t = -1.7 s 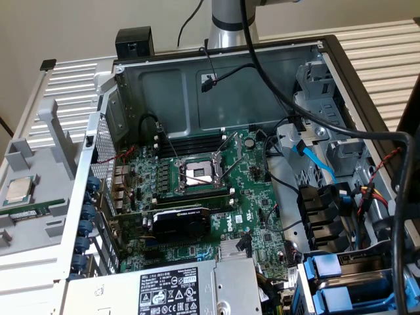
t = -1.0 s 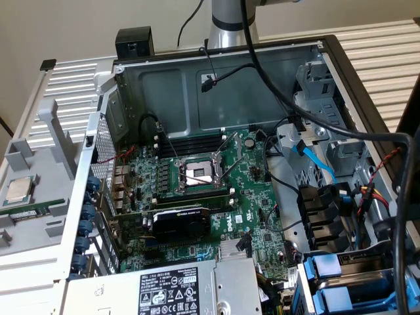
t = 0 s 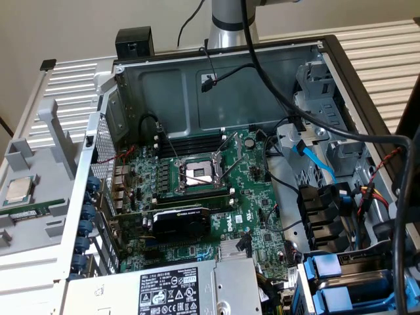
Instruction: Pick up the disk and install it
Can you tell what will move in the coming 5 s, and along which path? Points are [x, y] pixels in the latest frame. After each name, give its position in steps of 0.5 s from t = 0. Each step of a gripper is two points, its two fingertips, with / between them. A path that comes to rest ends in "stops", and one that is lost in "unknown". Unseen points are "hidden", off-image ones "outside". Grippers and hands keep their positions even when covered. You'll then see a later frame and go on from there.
black robot gripper: [374, 228]/[379, 241] [375, 231]/[379, 244] [376, 234]/[380, 246] [377, 236]/[380, 249] [377, 236]/[380, 249] [376, 236]/[379, 249] [373, 236]/[375, 249] [371, 236]/[371, 250] [369, 236]/[368, 251] stops

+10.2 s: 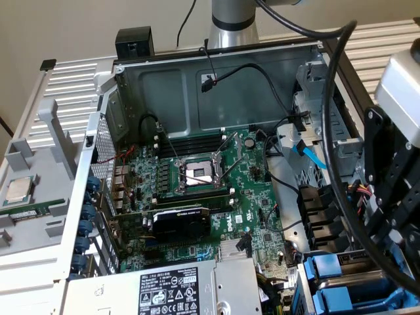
black robot gripper: [363, 234]/[370, 247] [363, 234]/[370, 247] [362, 233]/[369, 245] [361, 232]/[368, 244] [360, 231]/[367, 243] [360, 230]/[367, 242] [360, 230]/[366, 242] stops

